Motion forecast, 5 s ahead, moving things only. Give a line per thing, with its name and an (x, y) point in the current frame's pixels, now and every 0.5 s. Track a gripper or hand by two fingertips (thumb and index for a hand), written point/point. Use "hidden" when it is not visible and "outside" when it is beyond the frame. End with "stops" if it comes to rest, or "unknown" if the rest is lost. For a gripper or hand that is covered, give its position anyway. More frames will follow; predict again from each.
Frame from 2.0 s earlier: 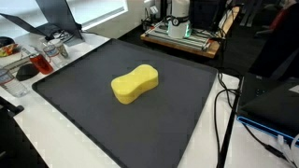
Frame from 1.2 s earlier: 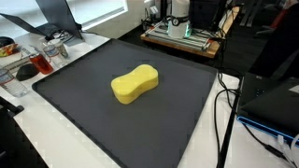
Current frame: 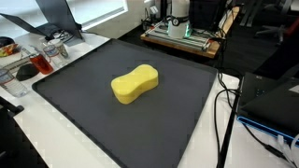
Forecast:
gripper: outside (161, 2)/(189, 15) (164, 16)/(191, 29) (175, 21)/(200, 35) (187, 39)/(208, 52) (177, 46)/(196, 56) (160, 40)/(176, 48) (158, 36)/(173, 44) (146, 38)/(160, 44) (135, 39)/(147, 40) (124, 41)/(134, 41)

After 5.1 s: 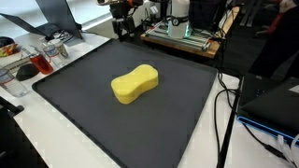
operator's hand holding a controller: outside (269, 3)/(254, 15) (285, 9)/(261, 28) outside outside outside outside outside outside outside outside
gripper: (122, 42)/(132, 42) (109, 50)/(118, 50) (94, 60)/(103, 60) (81, 64)/(95, 64) (77, 71)/(96, 70) (76, 77)/(100, 73) (80, 81)/(106, 76) (99, 79)/(125, 79) (124, 68)/(149, 75) (136, 59)/(155, 72) (138, 63)/(152, 75)

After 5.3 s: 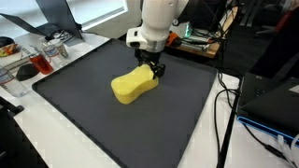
yellow sponge: (135, 84) (135, 84) (134, 83) (126, 71) (116, 43) (110, 10) (108, 0) (133, 49) (163, 57) stops
gripper: (141, 66)/(153, 78) (145, 73)/(152, 80) (147, 75)/(149, 77) (139, 65)/(140, 66) (131, 34)/(132, 35) (129, 1)/(130, 2) outside outside outside (134, 1)/(155, 8) (155, 22)/(175, 29)

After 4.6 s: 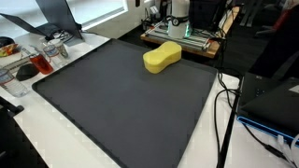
gripper: (138, 6)/(159, 13) (159, 25)/(179, 31) (176, 27)/(195, 36) (182, 26)/(200, 36) (180, 24)/(198, 30) (169, 17)/(186, 19) (146, 17)/(159, 16) (140, 28)/(151, 25) (135, 37)/(146, 34) (121, 46)/(133, 43) (113, 53)/(129, 48)

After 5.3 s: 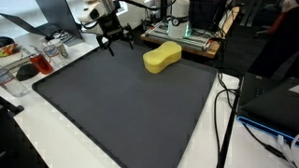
yellow sponge: (163, 57) (163, 57) (163, 57) (163, 57) (163, 57) (163, 57) (162, 57) (160, 56) (156, 55) stops
gripper: (114, 55)/(131, 49) (121, 57)/(141, 52) (141, 49)/(162, 49) (157, 41)/(176, 47) (163, 47)/(177, 55) (164, 53)/(175, 61) (165, 57)/(171, 62) (165, 60)/(166, 60) (160, 55)/(160, 55) (157, 49)/(159, 51) (158, 45)/(166, 52)

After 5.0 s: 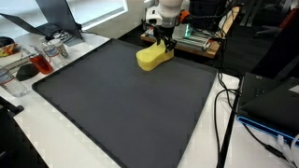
gripper: (158, 45)/(166, 52) (161, 40)/(172, 50) (161, 40)/(171, 51) (159, 43)/(168, 55) (159, 47)/(166, 56) (160, 51)/(163, 57) (160, 52)/(162, 56) (161, 54)/(161, 54) (160, 52)/(160, 53) (158, 48)/(158, 48) (158, 45)/(161, 52)

